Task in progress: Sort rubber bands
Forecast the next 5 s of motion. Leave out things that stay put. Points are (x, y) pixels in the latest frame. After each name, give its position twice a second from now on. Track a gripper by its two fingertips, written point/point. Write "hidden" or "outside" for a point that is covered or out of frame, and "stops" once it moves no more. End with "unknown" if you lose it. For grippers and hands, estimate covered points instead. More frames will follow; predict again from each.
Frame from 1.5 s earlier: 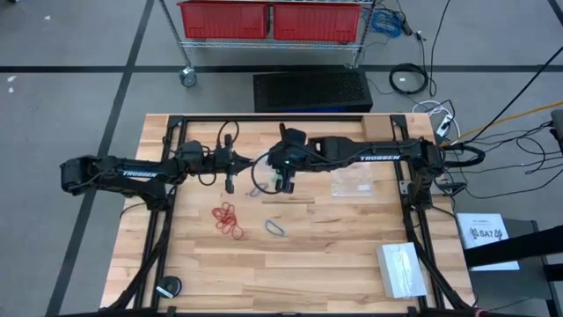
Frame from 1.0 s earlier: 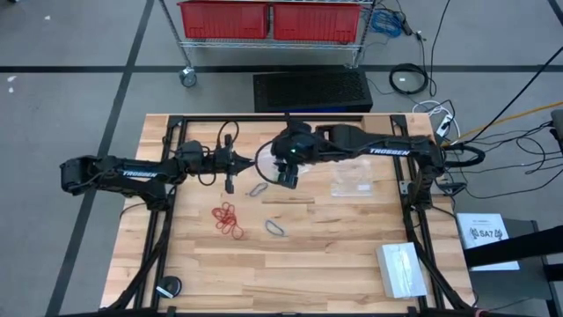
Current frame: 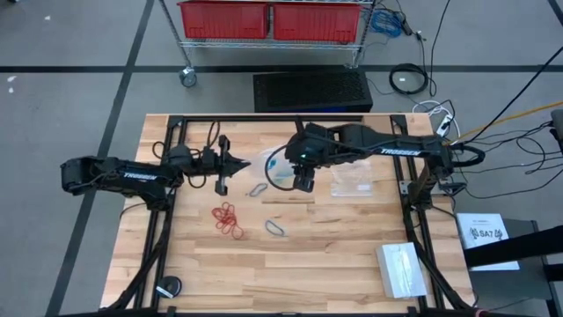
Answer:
blue rubber band: (274, 228) (274, 228) (274, 228) (274, 228) (274, 228) hidden hidden (259, 160) (265, 156) (267, 158) hidden
robot's right gripper: (293, 167)/(296, 155) (283, 165)/(283, 164) (306, 167)/(309, 160) (284, 226)/(288, 214) (278, 236)/(282, 224) (278, 229)/(279, 226) (274, 218)/(274, 218) (266, 161)/(266, 161) (273, 158)/(273, 158) stops

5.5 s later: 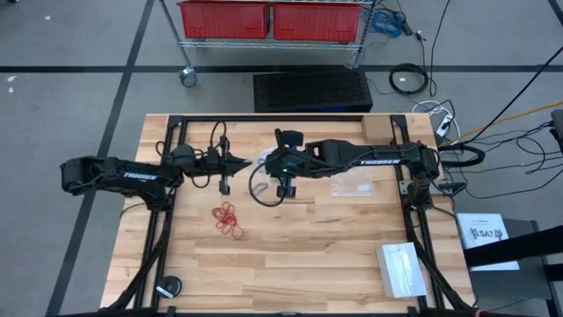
clear zip bag: (274, 164) (274, 164) (274, 162) (272, 159) (270, 155) (268, 154) (268, 155) (268, 156) (268, 157) (269, 158) (272, 164)
gray-blue rubber band: (258, 189) (258, 189) (258, 189) hidden hidden hidden hidden hidden hidden hidden (271, 164)
robot's right gripper: (274, 163)/(274, 163) (272, 170)/(274, 157) (271, 204)/(271, 192) (264, 198)/(265, 186) (261, 194)/(264, 181) (261, 196)/(261, 196) (251, 177)/(251, 177) (265, 143)/(265, 143) (267, 149)/(267, 149) (265, 158)/(267, 149) (287, 165)/(288, 163)

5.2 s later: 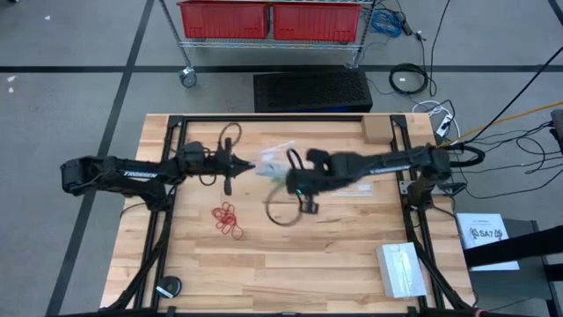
clear zip bag: (275, 170) (277, 208) (269, 241) (274, 240) (276, 241) (276, 241) (274, 240) (275, 240) (283, 234) (293, 216) (293, 223)
blue rubber band: (274, 170) (273, 210) (264, 252) (272, 253) (274, 253) (273, 252) (271, 251) (272, 251) (278, 244) (283, 224) (282, 230)
gray-blue rubber band: (275, 169) (276, 208) (269, 248) (278, 247) (280, 247) (279, 246) (278, 243) (279, 243) (285, 238) (293, 221) (292, 227)
robot's left gripper: (255, 166)/(255, 166) (263, 198)/(263, 198) (261, 223)/(261, 223) (274, 214)/(274, 219) (273, 203)/(272, 213) (271, 205)/(270, 216) (271, 205)/(270, 216) (255, 224)/(253, 230) (274, 216)/(274, 217) (294, 190)/(294, 191) (289, 203)/(289, 203)
robot's right gripper: (303, 182)/(303, 182) (319, 215)/(319, 215) (316, 220)/(316, 220) (313, 220)/(314, 217) (312, 244)/(313, 235) (308, 238)/(306, 230) (298, 233)/(296, 226) (309, 235)/(309, 228) (312, 241)/(312, 240) (320, 233)/(319, 228) (315, 220)/(311, 213)

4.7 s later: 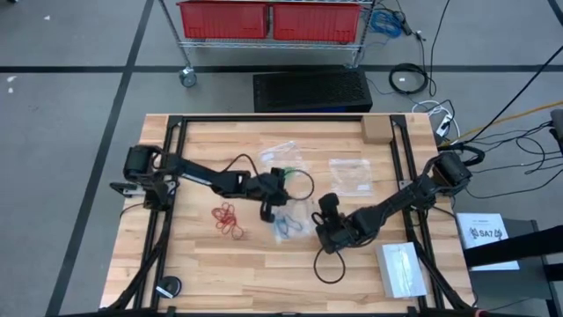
clear zip bag: (294, 219) (292, 225) (287, 227) (283, 228) (284, 227) (287, 227) (289, 228) (289, 228) (286, 225) (282, 223) (279, 219)
blue rubber band: (282, 227) (281, 232) (277, 233) (273, 235) (275, 235) (278, 232) (280, 230) (279, 229) (276, 224) (272, 223) (269, 219)
gray-blue rubber band: (293, 224) (291, 229) (286, 230) (283, 232) (284, 232) (287, 232) (289, 232) (289, 232) (286, 228) (282, 226) (278, 222)
robot's left gripper: (290, 197)/(290, 197) (289, 202)/(289, 203) (289, 203)/(289, 203) (285, 208)/(285, 208) (252, 225)/(252, 225) (270, 208)/(270, 208) (288, 193)/(288, 193) (283, 192)/(283, 192) (276, 187)/(276, 187) stops
robot's right gripper: (324, 220)/(321, 213) (318, 222)/(312, 216) (307, 224)/(303, 219) (308, 222)/(308, 222) (313, 228)/(313, 228) (317, 235)/(317, 235) (319, 235)/(318, 232) (312, 235)/(307, 228) (308, 231)/(307, 229) (308, 231)/(303, 222) (297, 225)/(297, 224)

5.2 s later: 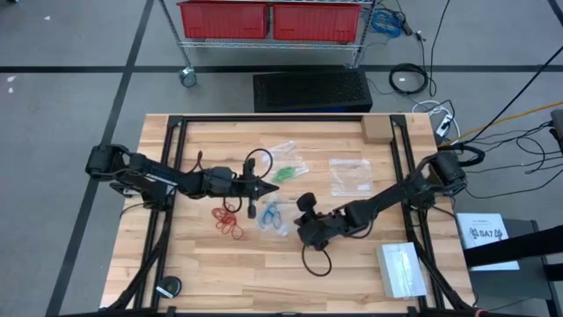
clear zip bag: (278, 217) (306, 216) (324, 219) (329, 226) (331, 227) (331, 226) (315, 228) (302, 221) (299, 220) stops
blue rubber band: (268, 217) (296, 216) hidden hidden (325, 216) (325, 215) (308, 225) (298, 222) (294, 224) (295, 215) (295, 219)
gray-blue rubber band: (276, 219) (300, 216) hidden hidden (324, 221) (324, 220) (310, 228) (300, 222) (297, 224) (297, 216) (297, 218)
robot's left gripper: (279, 189)/(279, 189) (283, 197)/(282, 203) (281, 199)/(280, 211) (281, 198)/(280, 210) (281, 198)/(280, 210) (281, 199)/(280, 211) (281, 200)/(279, 212) (280, 216)/(276, 228) (282, 208)/(280, 220) (287, 211)/(285, 224) (287, 212)/(287, 216)
robot's right gripper: (295, 221)/(295, 221) (306, 206)/(306, 206) (313, 202)/(313, 202) (328, 240)/(328, 229) (334, 248)/(334, 237) (334, 246)/(334, 241) (323, 238)/(323, 237) (309, 217)/(309, 217) (307, 212)/(307, 212) stops

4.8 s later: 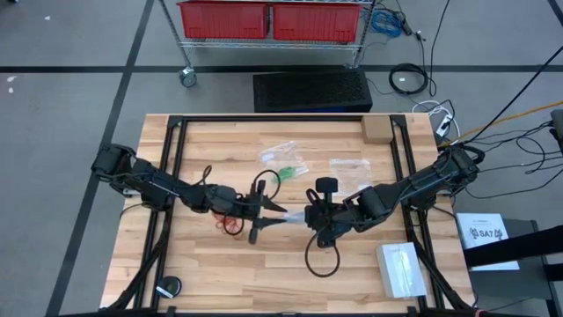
clear zip bag: (298, 217) (297, 217) (292, 212) (290, 212) (289, 213) (290, 212) (290, 211) (290, 211) (288, 209) (288, 206) (289, 203)
blue rubber band: (296, 217) (294, 220) (288, 216) stops
gray-blue rubber band: (298, 217) (296, 219) (290, 215) (288, 215) (287, 216) (287, 215) stops
robot's left gripper: (287, 212)/(286, 221) (287, 214)/(287, 215) (287, 210)/(287, 210) (287, 210)/(287, 210) (287, 210)/(287, 210) (287, 209)/(287, 209) (287, 207)/(287, 207) (287, 207)/(287, 207) (281, 200)/(281, 200) (273, 183)/(273, 185) (271, 183)/(275, 193)
robot's right gripper: (307, 209)/(307, 209) (304, 211)/(304, 209) (287, 213)/(288, 204) (284, 213)/(285, 206) (289, 209)/(290, 208) (304, 212)/(304, 211) (318, 212)/(318, 212) (327, 209)/(327, 208) (325, 206)/(327, 199) (325, 195)/(327, 186) (348, 201)/(349, 192)

